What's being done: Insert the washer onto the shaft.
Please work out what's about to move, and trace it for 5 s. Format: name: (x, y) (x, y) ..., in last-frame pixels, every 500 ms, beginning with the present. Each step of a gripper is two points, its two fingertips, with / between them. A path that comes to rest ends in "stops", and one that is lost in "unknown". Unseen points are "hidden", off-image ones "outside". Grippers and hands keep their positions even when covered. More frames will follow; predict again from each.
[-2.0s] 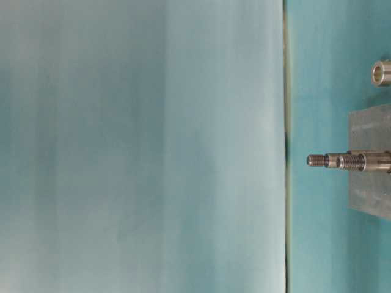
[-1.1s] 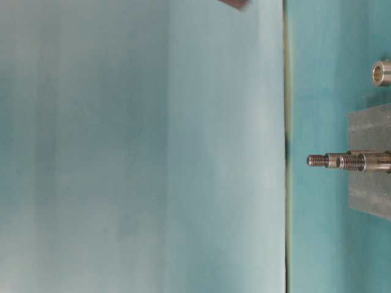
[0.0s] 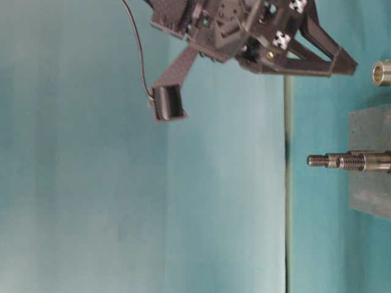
small metal washer sleeve: (383, 73) (383, 73) (383, 73) (363, 89) (342, 105) (296, 148) (293, 160) (312, 159) (313, 159) (345, 161) (345, 161)
robot's right gripper: (352, 72)/(324, 76) (385, 70)/(352, 75) (388, 79)/(363, 82) (389, 76)/(373, 78) (358, 105)/(344, 105) (283, 161)/(274, 159) (294, 169)/(283, 168) (313, 168)/(301, 166) (314, 168)/(301, 166) (334, 164)/(307, 161) (302, 140)/(282, 140)

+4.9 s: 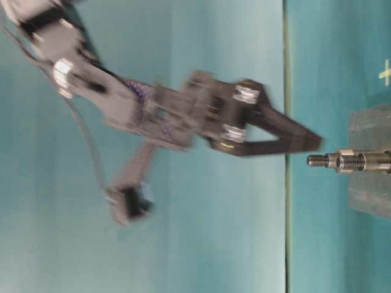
large metal washer sleeve: hidden hidden hidden hidden hidden hidden hidden (323, 137) (334, 148) (345, 160) (357, 162)
robot's right gripper: (315, 150)/(293, 149) (318, 79)/(296, 89) outside/(358, 65) outside outside outside (340, 102)/(326, 106) (329, 143)/(315, 145) (333, 158)/(317, 160) (349, 163)/(332, 165) (372, 161)/(336, 166)

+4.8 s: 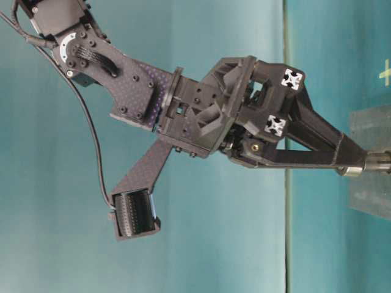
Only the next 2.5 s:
large metal washer sleeve: (351, 162) (365, 162) (379, 163) (383, 163) stops
robot's right gripper: (358, 162)/(340, 165) (385, 165)/(347, 168) outside/(364, 160) (381, 172)/(353, 173) (390, 170)/(365, 169) (337, 180)/(321, 174)

